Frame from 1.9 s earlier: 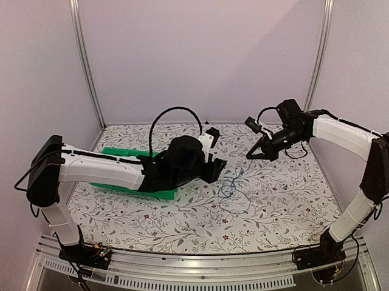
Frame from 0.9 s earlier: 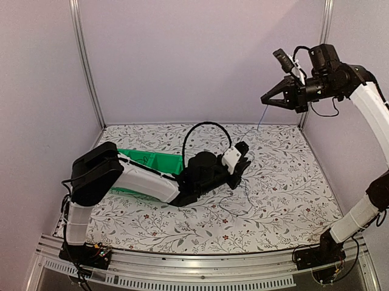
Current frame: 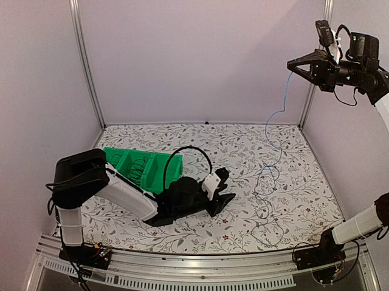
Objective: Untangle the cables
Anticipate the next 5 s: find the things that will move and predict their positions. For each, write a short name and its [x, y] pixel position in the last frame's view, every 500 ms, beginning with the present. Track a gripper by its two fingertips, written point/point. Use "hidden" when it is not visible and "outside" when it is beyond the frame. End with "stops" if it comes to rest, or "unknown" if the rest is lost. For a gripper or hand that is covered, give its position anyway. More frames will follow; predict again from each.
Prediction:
light blue cable: [274, 132] [269, 131] [269, 131] [275, 115] [262, 122] [251, 132] [246, 152] [235, 155] [226, 146] [221, 120] [212, 94]
darker blue cable: [267, 209] [256, 193] [252, 196] [257, 199] [251, 202] [249, 204] [249, 204] [232, 202] [218, 202] [220, 191] [220, 172]
robot's left gripper: [227, 187]/[235, 196] [241, 175]/[255, 189] [245, 161]/[249, 164] [235, 177]/[240, 180] [225, 172]/[239, 184] [245, 142]/[259, 154] [248, 153]/[248, 153] [225, 107]/[225, 107] [226, 105]/[226, 105] [226, 65]/[226, 65] [204, 19]/[204, 19]
robot's right gripper: [289, 65]/[289, 65] [290, 75]/[290, 75] [290, 76]/[290, 76] [303, 40]/[303, 40] [279, 53]/[279, 53] [270, 69]/[270, 69] [271, 84]/[270, 81] [251, 169]/[253, 165] [232, 195]/[234, 191] [218, 210]/[219, 207] [215, 204]/[215, 204]

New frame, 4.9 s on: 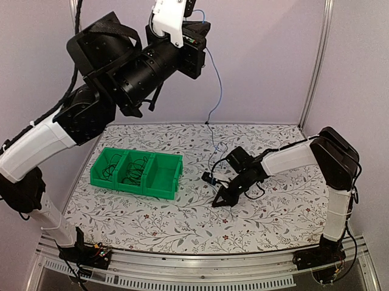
light blue cable: [215, 96] [195, 84] [168, 103] [186, 133] [177, 144] [167, 147] [161, 141] [164, 159] [164, 175] stops
darker blue cable: [220, 173] [221, 164] [235, 189] stops
robot's left gripper: [209, 27]/[209, 27] [177, 11]/[177, 11] [172, 49]/[172, 49] [177, 106]/[177, 106] [166, 122]/[166, 122] [159, 127]/[159, 127] [145, 116]/[145, 116] [160, 136]/[160, 136] [167, 153]/[167, 153] [157, 162]/[163, 164] [198, 164]/[210, 170]
robot's right gripper: [215, 205]/[215, 205] [229, 188]/[229, 188] [249, 178]/[249, 178] [257, 171]/[258, 170] [257, 172]/[258, 171] [257, 172]/[258, 171] [257, 172]/[258, 171] [257, 173]/[258, 172] [257, 172]/[258, 171] [256, 173]/[258, 172] [258, 170]/[260, 169]

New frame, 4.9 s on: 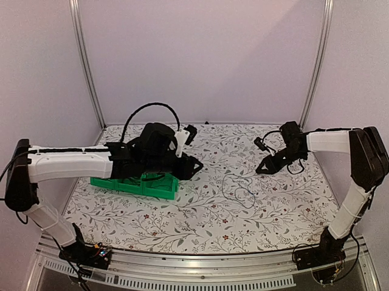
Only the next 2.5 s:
darker blue cable: [238, 190] [231, 181] [224, 173] [211, 152] [174, 150] [163, 166]
robot's left gripper: [191, 161]/[202, 167] [218, 179]/[229, 184] [224, 180]/[224, 180] [197, 128]/[197, 128] [155, 125]/[155, 125] [152, 152]/[152, 152]
robot's right gripper: [257, 171]/[259, 170] [263, 163]/[265, 162] stops

